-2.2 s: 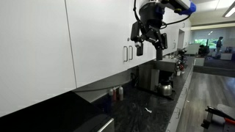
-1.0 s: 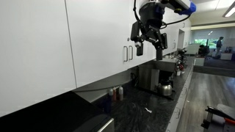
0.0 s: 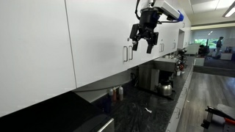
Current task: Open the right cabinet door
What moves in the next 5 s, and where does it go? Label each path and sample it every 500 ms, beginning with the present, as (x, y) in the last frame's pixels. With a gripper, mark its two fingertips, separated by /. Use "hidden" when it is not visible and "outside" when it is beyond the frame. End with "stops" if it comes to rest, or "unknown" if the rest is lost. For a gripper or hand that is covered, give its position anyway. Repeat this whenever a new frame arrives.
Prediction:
gripper: (147, 53)/(135, 51) (147, 51)/(135, 50) (148, 50)/(136, 50) (148, 48)/(138, 48) (149, 44)/(142, 42) (150, 41)/(143, 38) (150, 41)/(143, 38) (148, 38)/(141, 35) (148, 37)/(142, 34) (145, 43)/(140, 40) (141, 44)/(136, 42)

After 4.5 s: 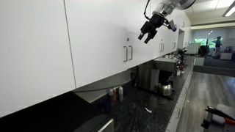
white cabinet door with lock: (139, 32) (139, 32) (139, 32) (139, 32) (139, 32) (139, 32) (139, 32) (139, 32) (141, 32) (144, 33) (147, 33)
gripper: (145, 43)/(140, 40) (141, 45)/(136, 42) (138, 47)/(133, 46) (137, 48)/(131, 47) (136, 49)/(131, 49) (134, 50)/(132, 50) (132, 50)/(132, 50) (133, 50)/(132, 50) (137, 50)/(136, 51) (144, 51)/(144, 51) (150, 51)/(150, 51)

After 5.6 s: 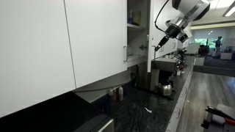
white cabinet door with lock: (150, 33) (151, 33) (151, 33) (151, 33) (151, 33) (156, 33) (158, 33) (160, 33) (162, 33) stops
gripper: (156, 51)/(156, 51) (157, 51)/(157, 51) (157, 51)/(157, 51) (157, 51)/(157, 51) (158, 51)/(158, 51) (164, 51)/(164, 51) (173, 51)/(173, 51) (174, 49)/(176, 49) (176, 48)/(179, 47) (182, 48)/(185, 49) (186, 48)/(188, 50)

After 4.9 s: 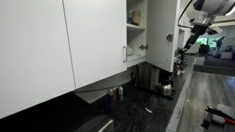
gripper: (185, 48)/(187, 49) (191, 48)/(192, 49) (199, 47)/(199, 48) (204, 46)/(203, 47) (206, 44)/(205, 44) (202, 40)/(202, 41) (198, 39)/(199, 40) (194, 37)/(196, 38) (190, 36)/(193, 37) (185, 36)/(188, 37) (179, 35)/(185, 38)

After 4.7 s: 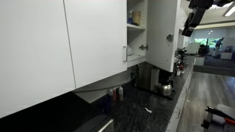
white cabinet door with lock: (162, 33) (162, 33) (162, 33) (162, 33) (162, 33) (163, 33) (163, 33) (164, 33) (166, 33) (167, 32) (169, 32)
gripper: (183, 35)/(187, 37) (177, 35)/(183, 40) (166, 36)/(170, 43) (157, 32)/(156, 41) (158, 26)/(155, 37) (162, 25)/(159, 37) (169, 20)/(165, 33) (172, 21)/(168, 34) (174, 21)/(170, 34) (177, 21)/(173, 34) (180, 21)/(176, 34)

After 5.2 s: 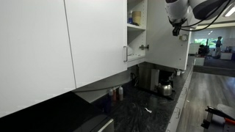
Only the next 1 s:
gripper: (181, 22)/(177, 34) (180, 23)/(175, 35) (170, 29)/(164, 38)

